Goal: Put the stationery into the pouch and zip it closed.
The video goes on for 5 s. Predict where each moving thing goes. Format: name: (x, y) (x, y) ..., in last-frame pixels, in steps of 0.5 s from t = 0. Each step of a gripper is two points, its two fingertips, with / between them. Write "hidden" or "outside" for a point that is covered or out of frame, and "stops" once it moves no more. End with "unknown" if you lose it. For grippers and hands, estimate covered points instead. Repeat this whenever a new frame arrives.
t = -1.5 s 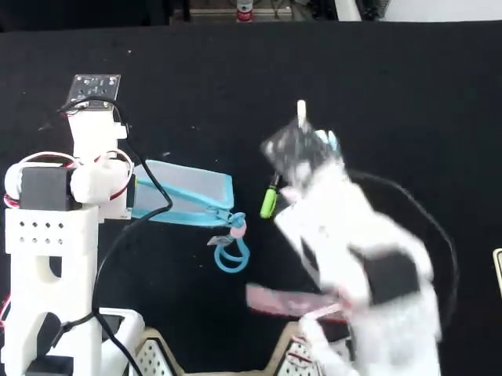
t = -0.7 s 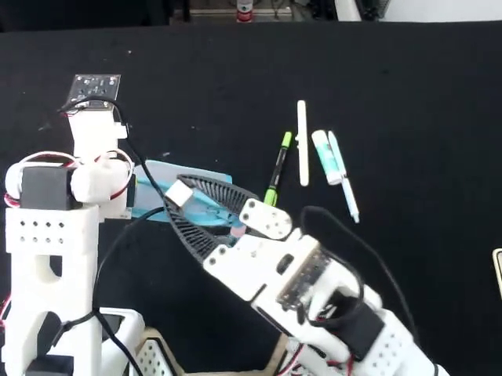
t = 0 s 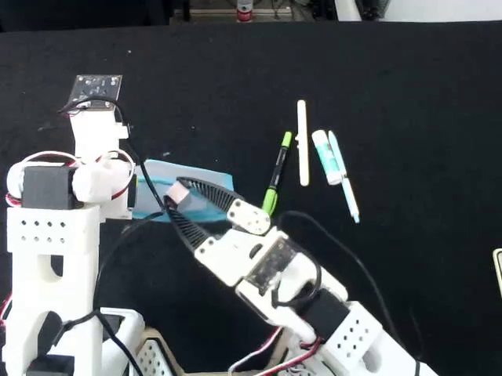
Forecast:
teal and white glue stick: (326, 157) (326, 157) (326, 157) hidden (326, 157) (325, 157) (323, 158) (323, 174) (328, 201) (333, 205) (336, 203)
right gripper: (166, 197)/(178, 179) (229, 177)/(252, 162) (293, 157)/(326, 144) (315, 154)/(348, 145) (318, 149)/(349, 142) (315, 149)/(342, 141) (311, 150)/(334, 141) (310, 163)/(329, 157) (315, 189)/(333, 182) (319, 192)/(337, 185) (305, 185)/(324, 175)

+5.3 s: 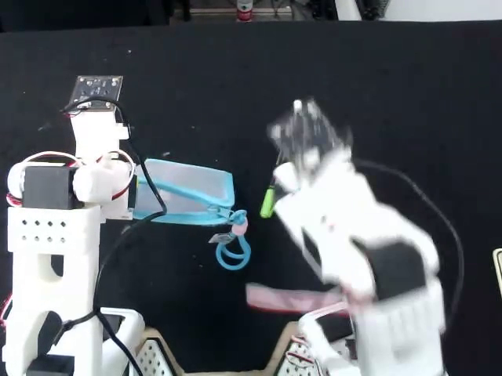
teal and white glue stick: hidden (217, 197) (174, 210) hidden hidden hidden hidden hidden hidden hidden hidden
right gripper: (279, 179)/(301, 166) (196, 196)/(214, 172) (156, 216)/(173, 190) (165, 208)/(182, 182) (174, 201)/(191, 174) (205, 188)/(225, 167) (253, 174)/(277, 159) (300, 161)/(329, 151) (321, 155)/(349, 147) (324, 153)/(346, 145) (325, 152)/(343, 145)

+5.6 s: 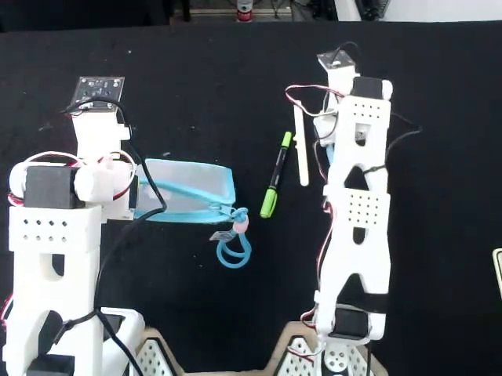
light blue pen: (340, 179) (362, 210) (385, 241) hidden hidden hidden hidden (380, 261) (307, 240) (235, 219) (193, 194)
right gripper: (326, 152)/(337, 148) (347, 183)/(358, 179) (368, 215)/(378, 209) (375, 226)/(386, 221) (378, 228)/(388, 223) (379, 225)/(390, 219) (384, 222)/(395, 216) (356, 220)/(368, 211) (291, 217)/(303, 204) (226, 215)/(238, 197) (181, 194)/(192, 179)

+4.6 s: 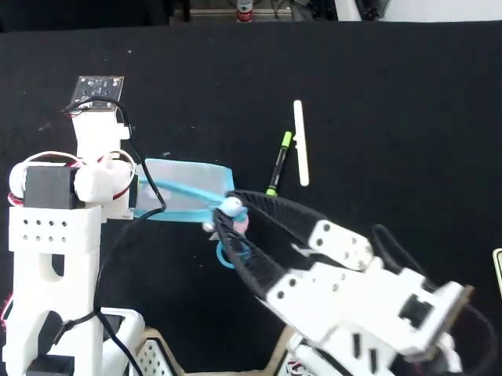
light blue pen: (224, 213) (193, 194) hidden hidden hidden hidden hidden hidden hidden hidden hidden
white pen: (301, 143) (301, 143) (301, 143) (301, 143) (301, 143) (301, 143) (301, 143) (312, 144) (346, 183) (356, 191) (359, 190)
right gripper: (215, 209)/(227, 193) (181, 197)/(192, 180) (177, 210)/(194, 183) (210, 209)/(232, 179) (281, 165)/(314, 152) (311, 154)/(345, 147) (299, 161)/(326, 158) (309, 169)/(323, 167) (344, 196)/(355, 192) (347, 192)/(364, 185) (342, 180)/(366, 170)

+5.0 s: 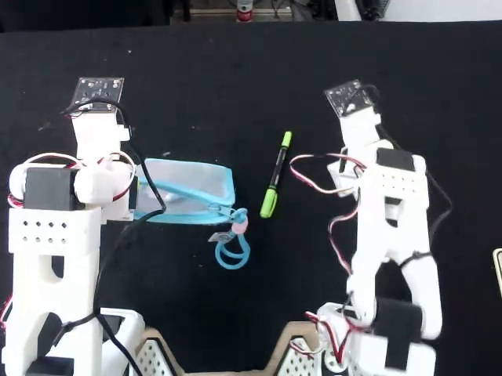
white pen: (359, 190) (357, 189) (357, 188) (362, 189) hidden (287, 201) (244, 203) (206, 190) (188, 190) (182, 192) hidden
right gripper: (342, 180)/(366, 170) (341, 172)/(362, 163) (344, 169)/(354, 164) (347, 166)/(358, 161) (329, 177)/(343, 168) (280, 185)/(296, 176) (246, 195)/(259, 179) (206, 182)/(219, 166) (186, 185)/(198, 171) (186, 195)/(197, 179) (190, 200)/(206, 178)

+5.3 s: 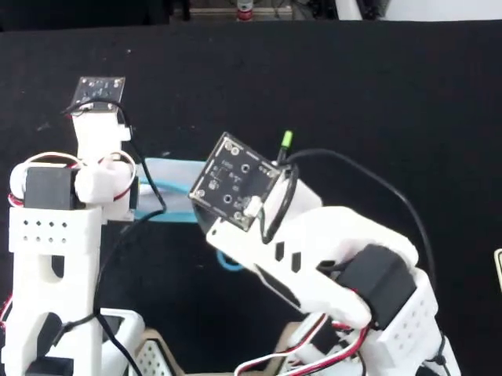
green and black marker: (276, 175) hidden (276, 175) (276, 175) (276, 175) (289, 176) (304, 177) (309, 180) (334, 171) (345, 192) (318, 218)
right gripper: (193, 202)/(212, 177) (255, 161)/(284, 146) (281, 144)/(311, 138) (281, 144)/(307, 140) (280, 143)/(302, 140) (283, 146)/(299, 143) (288, 150)/(297, 146) (293, 154)/(302, 149) (318, 144)/(329, 139) (322, 157)/(333, 151) (289, 177)/(302, 168)

